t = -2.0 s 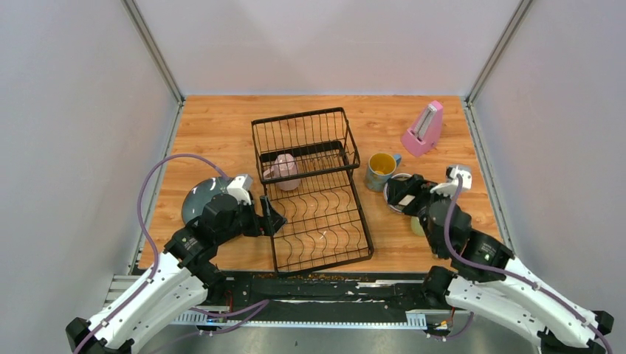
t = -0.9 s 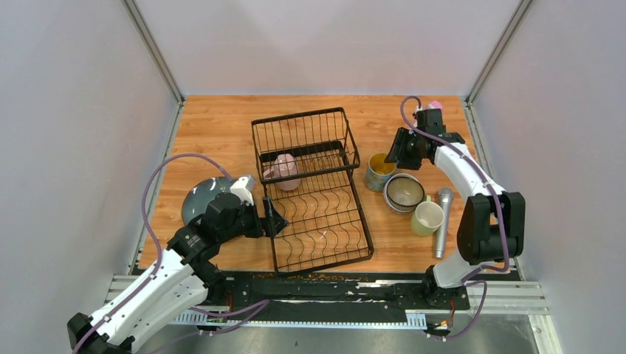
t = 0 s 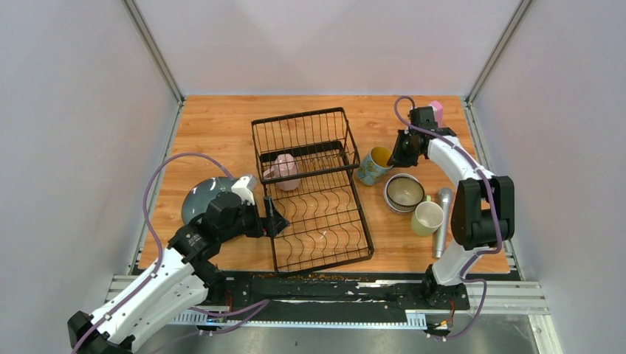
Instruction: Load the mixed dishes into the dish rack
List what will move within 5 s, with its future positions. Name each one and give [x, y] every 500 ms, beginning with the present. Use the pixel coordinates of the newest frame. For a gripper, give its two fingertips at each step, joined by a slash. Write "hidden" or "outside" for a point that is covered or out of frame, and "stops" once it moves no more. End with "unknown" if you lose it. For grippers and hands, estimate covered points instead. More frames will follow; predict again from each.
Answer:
blue patterned mug: [377, 165] [384, 157] [401, 161] [370, 197] [357, 206] [353, 207] [347, 210] [342, 210] [340, 213] stops
left gripper: [289, 223]/[269, 199] [289, 219]/[265, 197] [290, 215]/[262, 195] [299, 215]/[282, 204] [316, 221]/[304, 206] [329, 229]/[316, 204] [333, 231]/[320, 203] [332, 231]/[317, 201] [330, 236]/[316, 204] stops
right gripper: [392, 165]/[388, 161] [402, 161]/[397, 157] [419, 174]/[415, 167] [390, 207]/[386, 200] [381, 212]/[379, 204] [377, 211]/[376, 203] [370, 212]/[369, 204] [366, 212]/[365, 204] [365, 214]/[363, 206] stops

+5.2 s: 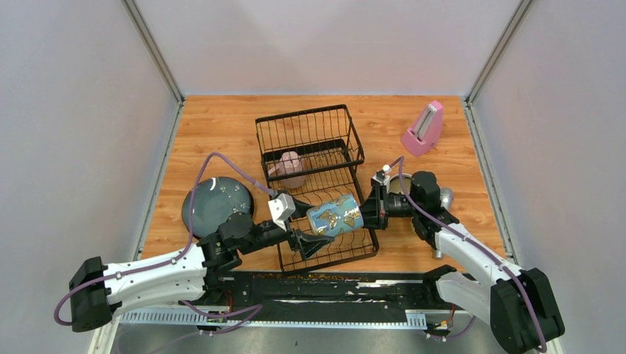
blue patterned mug: [335, 216] [330, 220] [327, 222] [324, 224] [320, 226] [321, 228] stops
left gripper: [335, 239]/[315, 208] [330, 242]/[311, 214] [327, 242]/[314, 218] [325, 239]/[319, 216] [327, 237]/[329, 212] [333, 236]/[340, 211] [335, 236]/[348, 211] [335, 237]/[352, 212] [335, 235]/[353, 211] [332, 233]/[350, 209] [326, 233]/[342, 209]
right gripper: [360, 217]/[358, 208] [353, 225]/[352, 212] [350, 226]/[348, 212] [353, 226]/[346, 215] [354, 229]/[344, 220] [352, 232]/[344, 223] [351, 234]/[344, 225] [351, 235]/[345, 226] [351, 235]/[345, 226] [349, 235]/[344, 225] [345, 236]/[341, 225]

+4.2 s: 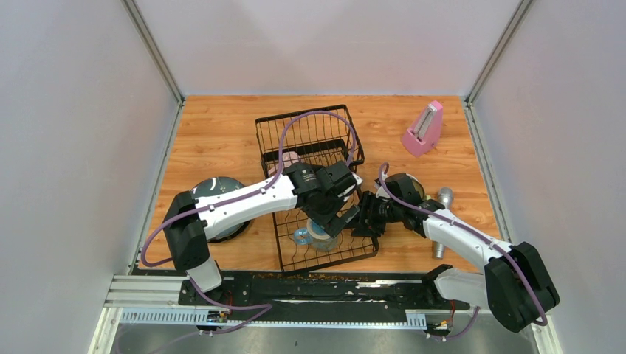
blue patterned mug: [320, 235] [319, 233] [318, 231] [317, 230] [317, 228] [316, 226] [315, 225] [314, 223] [313, 221] stops
left gripper: [335, 233]/[354, 209] [329, 233]/[346, 209] [324, 234]/[338, 209] [319, 234]/[330, 209] [313, 234]/[322, 209] [308, 235]/[314, 209] [302, 235]/[306, 209] [297, 236]/[298, 209] [292, 236]/[290, 209] [286, 236]/[282, 209] [282, 237]/[275, 209]
right gripper: [351, 235]/[345, 226] [347, 236]/[342, 225] [343, 237]/[339, 224] [338, 238]/[336, 223] [334, 239]/[333, 222] [330, 240]/[330, 221] [326, 241]/[327, 221] [321, 242]/[325, 220] [317, 243]/[322, 219] [313, 244]/[319, 218] [309, 244]/[316, 216]

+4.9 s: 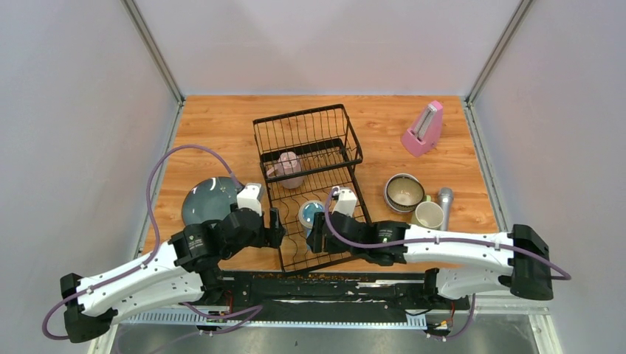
blue patterned mug: [312, 218] [313, 211] [313, 204] [314, 197] [315, 190] [315, 184] [316, 177] [316, 170] [317, 163] [318, 156] [318, 149]
left gripper: [282, 237]/[275, 209] [282, 238]/[276, 211] [283, 239]/[276, 212] [284, 240]/[277, 214] [284, 241]/[278, 215] [285, 242]/[279, 217] [286, 243]/[279, 218] [286, 244]/[280, 219] stops
right gripper: [309, 244]/[316, 217] [312, 237]/[317, 211] [314, 229]/[319, 205] [317, 221]/[320, 200] [320, 214]/[321, 194] [322, 206]/[323, 188] [325, 198]/[324, 182] [328, 190]/[325, 176] [330, 183]/[327, 171] [333, 175]/[328, 165] [335, 167]/[330, 159]

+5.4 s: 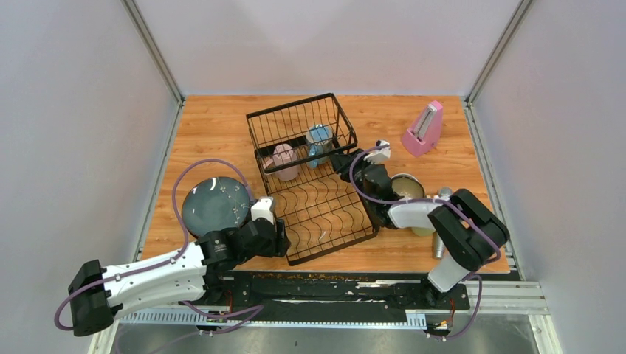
left gripper: [289, 247]/[283, 225] [286, 240]/[280, 220] [284, 233]/[278, 215] [282, 226]/[275, 209] [279, 219]/[273, 204] [277, 212]/[270, 199] [275, 205]/[268, 194] [273, 198]/[266, 189] [270, 191]/[263, 183] [268, 184]/[261, 178] [266, 177]/[258, 173]
right gripper: [337, 161]/[331, 155] [334, 165]/[328, 158] [331, 169]/[325, 161] [328, 173]/[322, 164] [325, 177]/[319, 168] [322, 180]/[316, 171] [319, 184]/[313, 174] [316, 188]/[310, 177] [313, 192]/[307, 181] [310, 196]/[304, 184] [307, 200]/[301, 187]

